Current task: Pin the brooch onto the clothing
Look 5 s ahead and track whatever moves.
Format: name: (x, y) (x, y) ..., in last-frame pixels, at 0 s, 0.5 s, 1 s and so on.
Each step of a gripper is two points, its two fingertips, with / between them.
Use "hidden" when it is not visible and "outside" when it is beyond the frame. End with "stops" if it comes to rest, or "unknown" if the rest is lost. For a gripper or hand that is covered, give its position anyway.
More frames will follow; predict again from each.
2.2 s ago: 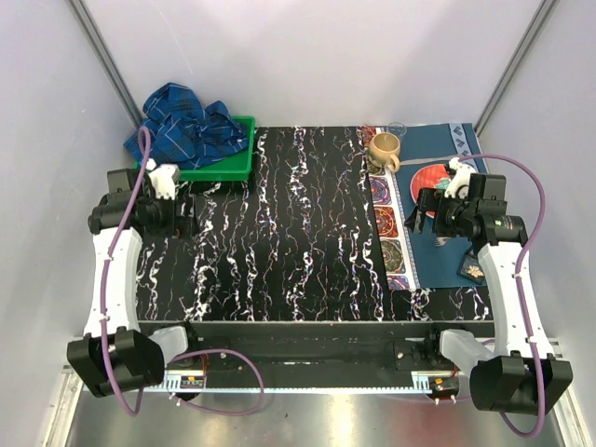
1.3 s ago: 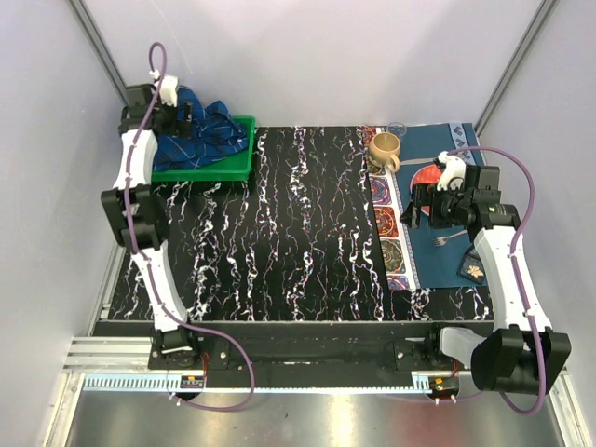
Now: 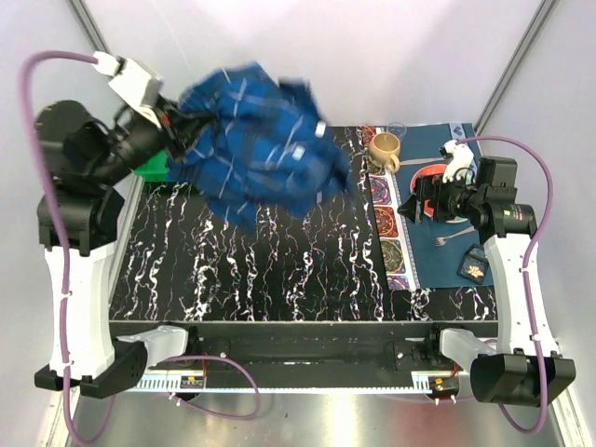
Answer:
blue plaid shirt: (259, 145) (245, 267) (245, 268) (245, 264) (257, 259) (289, 305) (289, 305) (289, 305) (295, 279) (270, 206) (244, 196)
left gripper: (210, 120)/(212, 115) (191, 221)/(202, 203) (224, 309)/(234, 277) (245, 267)/(249, 259) (235, 217)/(247, 212) (269, 267)/(296, 263) (285, 253)/(311, 251) (296, 263)/(316, 263) (299, 226)/(309, 224) (283, 187)/(287, 183) (246, 199)/(253, 189)

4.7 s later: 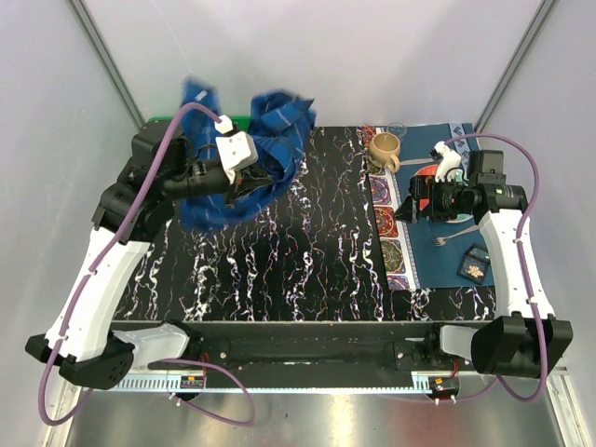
blue plaid shirt: (242, 159) (247, 231) (250, 275) (250, 275) (250, 274) (262, 266) (298, 231) (268, 256) (257, 258) (254, 258) (256, 233)
left gripper: (269, 182)/(271, 176) (224, 216)/(235, 200) (203, 242)/(221, 218) (217, 248)/(233, 223) (218, 249)/(228, 230) (232, 226)/(237, 221) (266, 177)/(271, 172) (200, 223)/(205, 218) (189, 234)/(194, 230) (184, 236)/(189, 232) (179, 209)/(184, 204)
right gripper: (395, 217)/(411, 180) (395, 218)/(411, 180) (395, 218)/(411, 180) (395, 218)/(411, 180) (395, 218)/(411, 180) (395, 217)/(411, 179) (395, 216)/(412, 179) (386, 229)/(404, 196) (346, 285)/(368, 275) (321, 296)/(343, 298) (337, 237)/(344, 238)

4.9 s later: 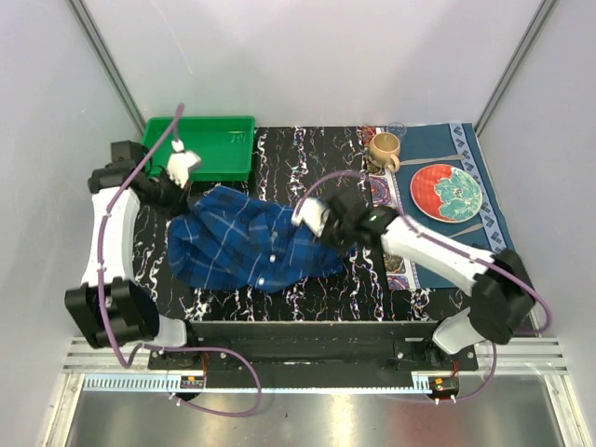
blue plaid shirt: (253, 240) (274, 175) (288, 204) (291, 261) (294, 265) (294, 265) (294, 265) (293, 265) (303, 265) stops
left gripper: (183, 214)/(188, 210) (147, 171)/(152, 162) (132, 170)/(136, 160) (179, 189)/(188, 166) (184, 217)/(198, 191) (171, 245)/(184, 219) (154, 284)/(167, 258) (143, 263)/(149, 255) (222, 235)/(227, 218) (243, 248)/(248, 218) (267, 237)/(274, 219)
right gripper: (332, 247)/(339, 249) (381, 164)/(382, 156) (430, 146)/(431, 137) (332, 168)/(344, 174) (328, 173)/(351, 195) (314, 208)/(335, 233) (315, 216)/(334, 240) (316, 213)/(336, 239) (326, 208)/(346, 234) (332, 203)/(348, 232) (340, 196)/(352, 228)

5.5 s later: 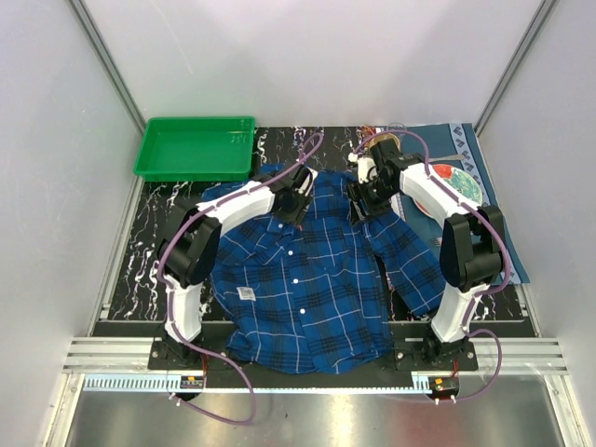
blue plaid shirt: (304, 265) (303, 265) (298, 266) (296, 266) (296, 266) (295, 266) (295, 266) (294, 266) (294, 266) (291, 266) (286, 265)
left gripper: (293, 225)/(304, 220) (246, 204)/(254, 200) (157, 245)/(162, 238) (142, 254)/(151, 238) (160, 250)/(177, 226) (166, 246)/(186, 221) (168, 242)/(190, 219) (210, 251)/(234, 227) (230, 255)/(254, 232) stops
right gripper: (348, 189)/(356, 223) (348, 189)/(356, 223) (347, 188)/(354, 223) (338, 191)/(348, 225) (323, 196)/(337, 228) (324, 193)/(339, 223) (330, 187)/(345, 217) (385, 196)/(399, 228) (411, 225)/(426, 259) (394, 222)/(407, 246) (364, 208)/(372, 213)

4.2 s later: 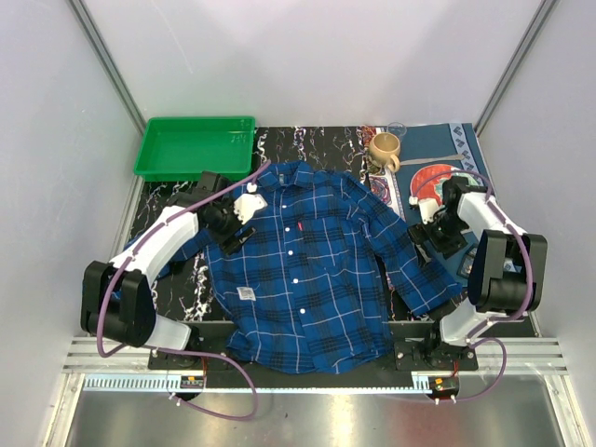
blue plaid shirt: (294, 266) (289, 265) (284, 265) (282, 265) (282, 265) (282, 265) (284, 265) (285, 264) stops
left gripper: (229, 255)/(254, 231) (229, 255)/(253, 230) (227, 255)/(249, 228) (224, 253)/(242, 224) stops
right gripper: (410, 229)/(426, 264) (380, 215)/(390, 230) (350, 200)/(359, 212) (338, 189)/(349, 225) (355, 202)/(363, 233) (358, 220)/(363, 237) (378, 223)/(383, 228) (386, 211)/(392, 225) (385, 197)/(393, 228) (390, 209)/(395, 223) (419, 194)/(423, 199)

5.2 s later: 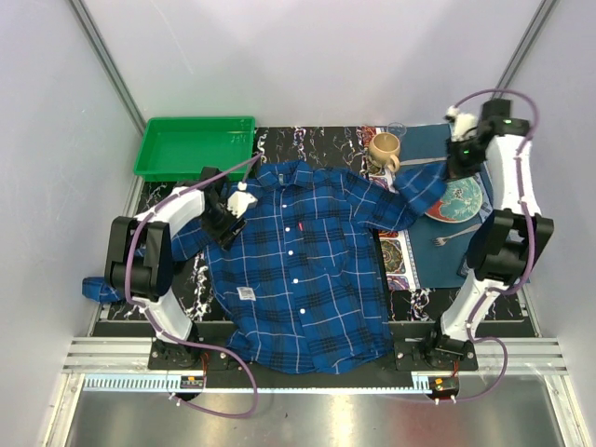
blue plaid shirt: (291, 261) (295, 260) (297, 260) (297, 261) (297, 259) (296, 249) (295, 245) stops
left gripper: (226, 249)/(244, 223) (222, 248)/(240, 224) (218, 245)/(234, 220) (221, 236)/(235, 211) (215, 233)/(230, 215) (218, 223)/(235, 205) (239, 257)/(259, 238) (264, 307)/(289, 287) (288, 353)/(317, 332) stops
right gripper: (444, 174)/(449, 179) (477, 177)/(483, 183) (488, 160)/(497, 182) (395, 153)/(405, 181) (352, 176)/(361, 197) (347, 175)/(356, 195) (349, 194)/(362, 217) (353, 223)/(370, 249) (357, 250)/(378, 278) (353, 241)/(374, 273) (351, 246)/(374, 278)

